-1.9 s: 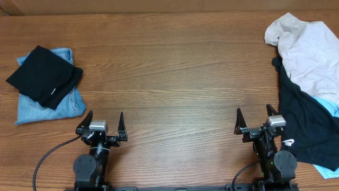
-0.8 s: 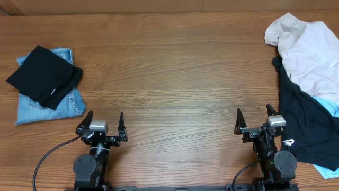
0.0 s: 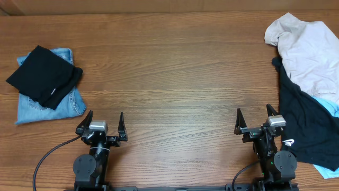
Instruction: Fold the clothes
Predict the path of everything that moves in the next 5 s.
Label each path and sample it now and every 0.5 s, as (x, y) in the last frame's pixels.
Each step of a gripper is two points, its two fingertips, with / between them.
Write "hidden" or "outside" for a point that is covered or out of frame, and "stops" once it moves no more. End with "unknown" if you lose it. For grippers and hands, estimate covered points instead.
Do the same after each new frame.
light blue shirt: (328, 125) (328, 125) (328, 125) (328, 125) (328, 125) (328, 125) (328, 123) (327, 116) (318, 110) stops
robot's left gripper: (93, 112)/(122, 113) (92, 111)/(121, 112) (83, 109)/(114, 109) (80, 96)/(112, 96) (81, 91)/(113, 90) stops
robot's right gripper: (238, 109)/(266, 105) (242, 105)/(271, 101) (251, 99)/(281, 100) (250, 77)/(281, 79) (252, 63)/(281, 67) (334, 62)/outside (329, 84)/outside outside (334, 25)/outside (263, 18)/(282, 20) outside

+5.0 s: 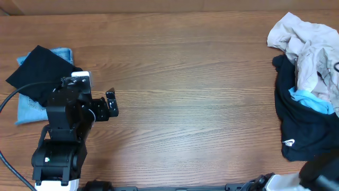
beige shorts: (312, 56) (312, 56) (312, 56) (290, 58) (264, 61) (237, 64) (213, 68) (213, 68) (213, 68) (198, 72) (180, 74)
black garment with white logo: (304, 119) (304, 119) (304, 119) (302, 118) (300, 116) (298, 114) stops
light blue shirt: (318, 111) (318, 111) (318, 111) (318, 108) (318, 104) (319, 101) stops
robot's left gripper: (82, 93)/(113, 90) (82, 93)/(113, 90) (82, 93)/(113, 90) (82, 93)/(113, 90) (82, 93)/(113, 90) (82, 93)/(113, 90) (82, 89)/(113, 87) (107, 84)/(134, 84) (133, 89)/(155, 90) (139, 101)/(140, 101) (78, 64)/(103, 59)
robot's right gripper: outside outside outside outside (335, 16)/(335, 16) (200, 46)/(201, 46) (166, 52)/(178, 47) (248, 30)/(266, 32) (260, 33)/(279, 37) (259, 36)/(278, 41) (253, 45)/(273, 50)

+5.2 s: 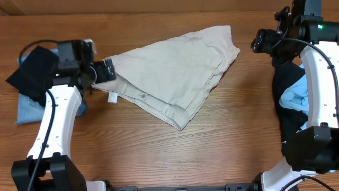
beige shorts: (172, 74) (172, 74) (172, 74) (172, 74) (172, 74) (173, 73) (174, 70) stops
robot's left gripper: (91, 73)/(114, 68) (124, 94)/(142, 91) (125, 100)/(143, 97) (125, 99)/(143, 97) (125, 99)/(143, 97) (125, 99)/(143, 96) (125, 99)/(143, 96) (124, 96)/(144, 93) (134, 89)/(151, 84) (166, 111)/(184, 101) (184, 110)/(187, 108)
robot's right gripper: (251, 47)/(271, 52) (219, 55)/(238, 57) (207, 68)/(224, 69) (206, 67)/(220, 69) (207, 63)/(215, 64) (205, 16)/(206, 16) (211, 8)/(235, 12) (240, 44)/(262, 50) (231, 54)/(252, 59) stops

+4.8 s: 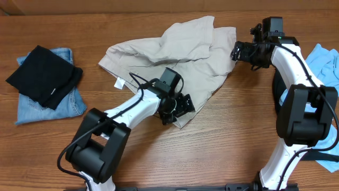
beige shorts: (176, 67) (172, 71) (159, 76) (156, 77) (155, 77) (158, 78) stops
robot's left gripper: (176, 120)/(194, 110) (166, 120)/(166, 120) (111, 105)/(111, 105) stops
robot's right gripper: (232, 55)/(253, 60) (233, 57)/(255, 62) (226, 73)/(246, 79) (211, 80)/(231, 81) (211, 83)/(213, 84) (254, 51)/(259, 55) (247, 69)/(261, 77) (223, 103)/(237, 110) (221, 106)/(221, 106) (257, 65)/(265, 69) (235, 96)/(245, 101)

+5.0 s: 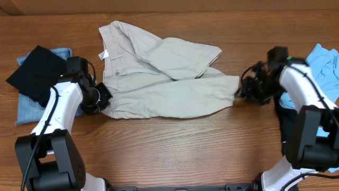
robot's left gripper: (108, 105)/(109, 105) (108, 105)/(109, 104) (113, 104)/(114, 104) (109, 105)/(110, 104) (108, 110)/(109, 109) (103, 112)/(104, 111) (103, 112)/(103, 111) (102, 111)/(103, 111) (103, 111)/(104, 111) (102, 111)/(103, 110) (97, 120)/(108, 113)
robot's right gripper: (235, 96)/(245, 101) (222, 104)/(224, 105) (247, 82)/(249, 83) (252, 90)/(263, 95) (229, 94)/(237, 97) (221, 105)/(232, 107) (221, 96)/(234, 98) (225, 94)/(226, 94) (245, 91)/(252, 94) (233, 109)/(240, 112) (219, 117)/(229, 121)

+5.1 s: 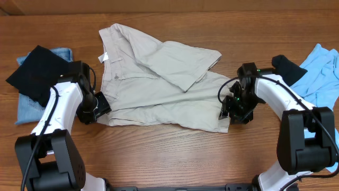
beige shorts: (162, 84) (162, 84) (163, 87) (168, 91) (170, 93) (167, 99) (168, 103) stops
robot's left gripper: (97, 120)/(108, 114) (102, 117)/(105, 115) (110, 117)/(110, 117) (111, 124)/(111, 124) (110, 115)/(110, 115) (105, 135)/(105, 135) (95, 139)/(97, 138) (93, 88)/(94, 87) (124, 86)/(126, 85) (125, 91)/(128, 90) (125, 91)/(129, 90)
robot's right gripper: (220, 119)/(231, 123) (225, 133)/(225, 133) (234, 138)/(234, 138) (244, 142)/(244, 142) (247, 141)/(247, 141) (247, 140)/(247, 141) (250, 140)/(250, 140) (236, 103)/(250, 107) (203, 92)/(216, 93) (196, 92)/(207, 94) (194, 90)/(204, 92)

